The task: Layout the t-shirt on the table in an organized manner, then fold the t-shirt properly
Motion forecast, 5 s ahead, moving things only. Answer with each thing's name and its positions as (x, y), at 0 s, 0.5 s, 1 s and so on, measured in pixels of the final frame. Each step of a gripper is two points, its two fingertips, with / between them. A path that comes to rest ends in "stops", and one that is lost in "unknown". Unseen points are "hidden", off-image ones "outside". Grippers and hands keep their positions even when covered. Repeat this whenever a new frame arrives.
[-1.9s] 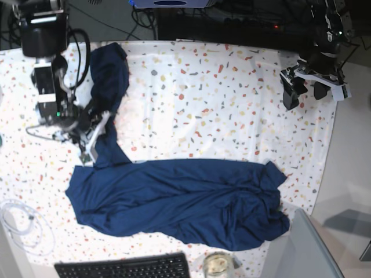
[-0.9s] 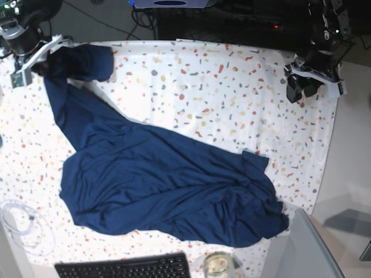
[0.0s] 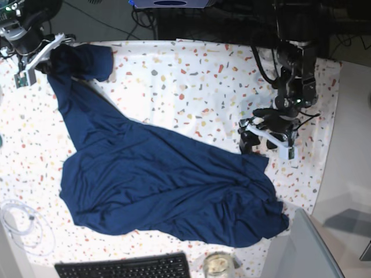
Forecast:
dark blue t-shirt: (161, 171) (161, 171) (161, 171) (168, 166) (178, 157) (185, 147) (185, 147) (184, 146) (184, 146) (180, 146) (177, 144)
robot's left gripper: (265, 147)/(242, 151) (261, 153)/(237, 154) (254, 160)/(237, 162) (271, 163)/(270, 164) (280, 110)/(280, 110) (280, 95)/(279, 95) (290, 88)/(272, 100) (337, 74)/(322, 90) (333, 70)/(319, 87) (333, 70)/(319, 87) (316, 83)/(299, 97)
robot's right gripper: (49, 75)/(48, 75) (50, 76)/(48, 77) (49, 79)/(48, 80) (35, 91)/(34, 91) (14, 85)/(13, 85) (49, 73)/(48, 73) (59, 85)/(37, 88) (90, 104)/(71, 108) (106, 105)/(93, 109) (77, 93)/(76, 93) (74, 80)/(73, 80)

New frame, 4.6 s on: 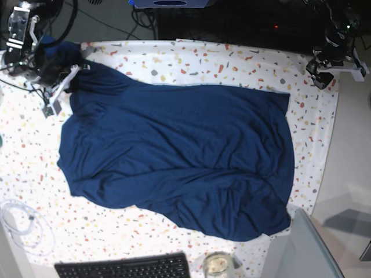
dark blue t-shirt: (179, 146) (176, 144) (173, 142) (173, 142) (173, 142) (173, 142) (177, 139) (178, 137) stops
robot's left gripper: (333, 71)/(319, 87) (310, 86)/(292, 99) (299, 83)/(280, 94) (281, 100)/(253, 100) (264, 105)/(238, 91) (278, 105)/(253, 92) (319, 103)/(294, 97) (344, 85)/(321, 90) (312, 73)/(289, 80) (318, 70)/(299, 79) (325, 74)/(305, 83)
robot's right gripper: (74, 92)/(73, 92) (79, 78)/(78, 79) (68, 81)/(67, 81) (69, 80)/(68, 80) (69, 80)/(68, 80) (69, 80)/(68, 80) (68, 77)/(67, 77) (60, 77)/(59, 77) (59, 77)/(58, 77) (56, 78)/(55, 78) (62, 87)/(41, 90)

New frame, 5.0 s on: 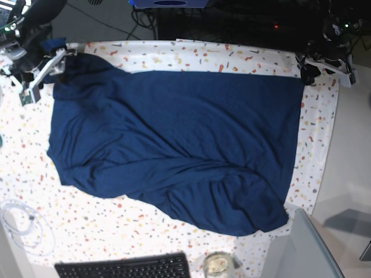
dark blue t-shirt: (177, 136) (177, 136) (177, 136) (169, 134) stops
robot's left gripper: (325, 74)/(305, 83) (288, 118)/(288, 118) (285, 105)/(284, 105) (295, 108)/(295, 108) (332, 84)/(332, 84) (334, 86)/(334, 86) stops
robot's right gripper: (62, 87)/(41, 90) (51, 150)/(49, 150) (52, 142)/(52, 142) (31, 138)/(31, 138) (42, 76)/(15, 76) (39, 62)/(25, 63) (63, 91)/(62, 92) (93, 105)/(67, 114) (67, 63)/(41, 68) (61, 59)/(55, 60) outside

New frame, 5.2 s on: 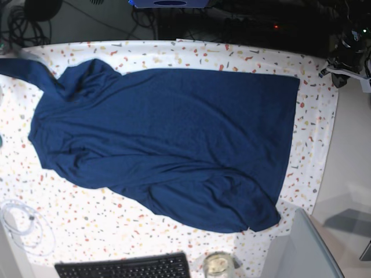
robot's left gripper: (336, 86)/(336, 86) (336, 87)/(336, 87) (339, 87)/(339, 87) (361, 82)/(361, 82) (361, 74)/(361, 74) (361, 73)/(361, 73) (361, 73)/(361, 73) (358, 71)/(358, 71) (358, 71)/(358, 71) (349, 75)/(349, 75) (349, 75)/(349, 76)
robot's right gripper: outside outside outside outside (94, 110)/(93, 110) (171, 134)/(170, 134) (215, 120)/(214, 121) (234, 132)/(233, 133) (250, 148)/(250, 148) (268, 150)/(267, 151) (261, 158)/(244, 175)

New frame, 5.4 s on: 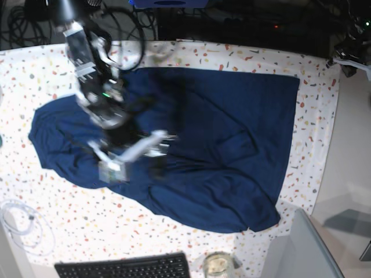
robot's left gripper: (344, 75)/(344, 75) (326, 78)/(309, 80) (325, 76)/(310, 78) (326, 76)/(311, 78) (324, 74)/(310, 76) (324, 70)/(310, 72) stops
robot's right gripper: (163, 181)/(133, 184) (90, 120)/(64, 117) (71, 118)/(69, 119) (80, 107)/(61, 109) (84, 105)/(67, 107) (75, 91)/(75, 91) (71, 83)/(70, 83) (93, 88)/(72, 94) (103, 88)/(85, 95) (81, 90)/(80, 90) (64, 80)/(64, 80)

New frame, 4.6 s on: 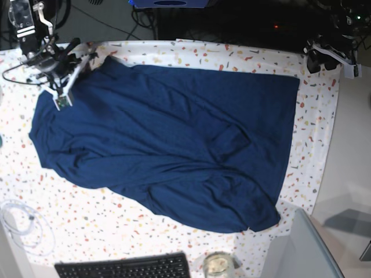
dark blue t-shirt: (172, 136) (170, 134) (169, 133) (168, 133) (168, 133) (168, 133) (168, 133) (168, 130) (168, 126) (168, 122) (168, 120)
robot's left gripper: (325, 69)/(310, 71) (325, 69)/(310, 71) (325, 69)/(311, 71) (325, 70)/(309, 72) (308, 80)/(289, 83) (295, 85)/(281, 90) (288, 85)/(288, 85) (290, 82)/(289, 82) (294, 73)/(293, 73) (294, 74)/(293, 74) (298, 75)/(297, 75)
robot's right gripper: (75, 86)/(74, 87) (64, 79)/(64, 79) (63, 70)/(62, 70) (64, 74)/(39, 75) (70, 91)/(43, 91) (42, 86)/(26, 76) (57, 92)/(41, 83) (53, 85)/(52, 84) (44, 72)/(44, 71) (46, 69)/(45, 69) (40, 72)/(40, 71)

